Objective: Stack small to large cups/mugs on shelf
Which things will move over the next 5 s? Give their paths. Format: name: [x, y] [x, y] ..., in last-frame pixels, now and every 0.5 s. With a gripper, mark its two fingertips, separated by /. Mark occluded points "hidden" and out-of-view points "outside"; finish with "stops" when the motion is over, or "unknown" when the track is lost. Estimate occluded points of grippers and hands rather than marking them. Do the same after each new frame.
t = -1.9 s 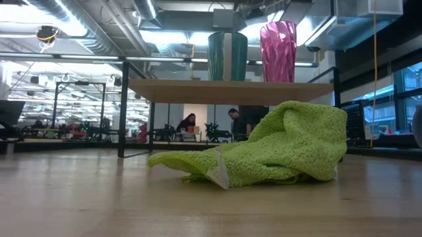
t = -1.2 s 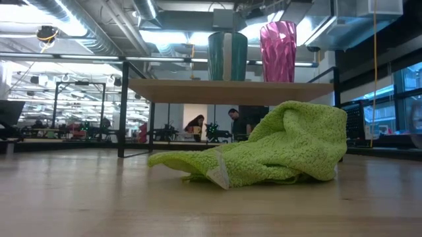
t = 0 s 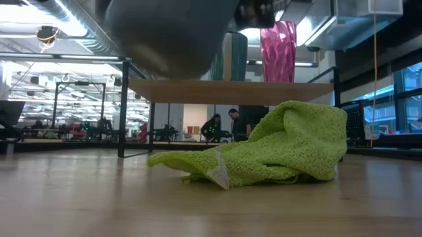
gray mug: [169, 28] [145, 67] [151, 90] [156, 113] [158, 122] [158, 122] [158, 122] [158, 122] [145, 121] [132, 119] [119, 118]
robot's left gripper: outside outside outside outside [74, 0]/outside [125, 45]/[125, 44] [143, 79]/[143, 79] [144, 96]/[144, 96] [156, 109]/[156, 109] [89, 102]/[89, 102] [48, 77]/[48, 77]
robot's right gripper: [208, 17]/[209, 20] [181, 65]/[184, 68] [167, 62]/[174, 70] outside/[167, 10] outside outside outside outside outside outside outside

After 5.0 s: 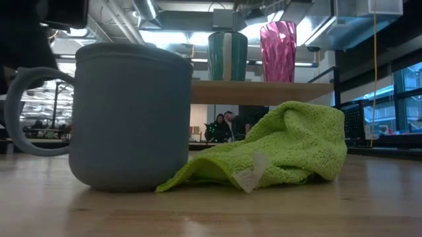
gray mug: [119, 118] [121, 118] [122, 118] [122, 118] [122, 118] [127, 118] [138, 120] [142, 120] stops
robot's left gripper: [48, 77]/[48, 77] [30, 54]/[30, 54] [50, 57]/[50, 57] outside [37, 90]/[37, 90] [57, 69]/[57, 69] [56, 64]/[56, 64] [77, 67]/[77, 67] [68, 56]/[74, 47] [93, 50]/[109, 40] [96, 60]/[117, 53]
robot's right gripper: outside outside outside outside/[215, 10] outside/[223, 0] outside/[218, 8] outside/[214, 17] outside/[218, 22] [196, 6]/[210, 40] [239, 25]/[248, 42] [263, 23]/[270, 35]

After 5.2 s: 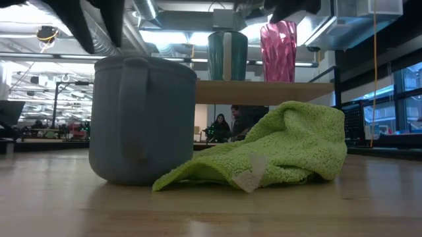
gray mug: [142, 120] [142, 120] [142, 120] [147, 120] [152, 118] [155, 94] [162, 49] [174, 33] [177, 42] [171, 52] [169, 58]
robot's left gripper: [91, 53]/[112, 47] [72, 51]/[94, 46] [85, 64]/[106, 58] [96, 82]/[117, 78] [102, 87]/[119, 83] [112, 95]/[114, 94] [122, 13]/[122, 13] [152, 32]/[152, 32] [159, 35]/[159, 35] [151, 49]/[151, 49] [149, 51]/[149, 51]
robot's right gripper: [266, 12]/[271, 25] outside outside outside outside outside outside outside outside outside outside

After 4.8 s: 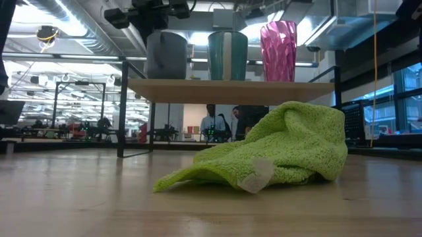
gray mug: [167, 57] [173, 59] [175, 60] stops
robot's left gripper: [149, 50]/[149, 50] [154, 52]/[155, 52] [154, 53]/[158, 52] [152, 46]/[157, 45] outside outside outside outside outside outside outside

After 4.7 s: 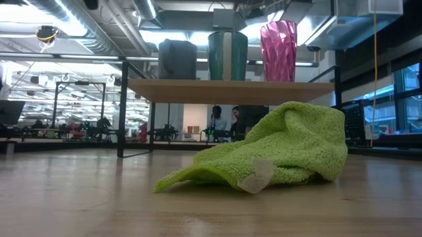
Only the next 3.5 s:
robot's left gripper: outside outside [100, 15]/[96, 9] [103, 48]/[100, 43] stops

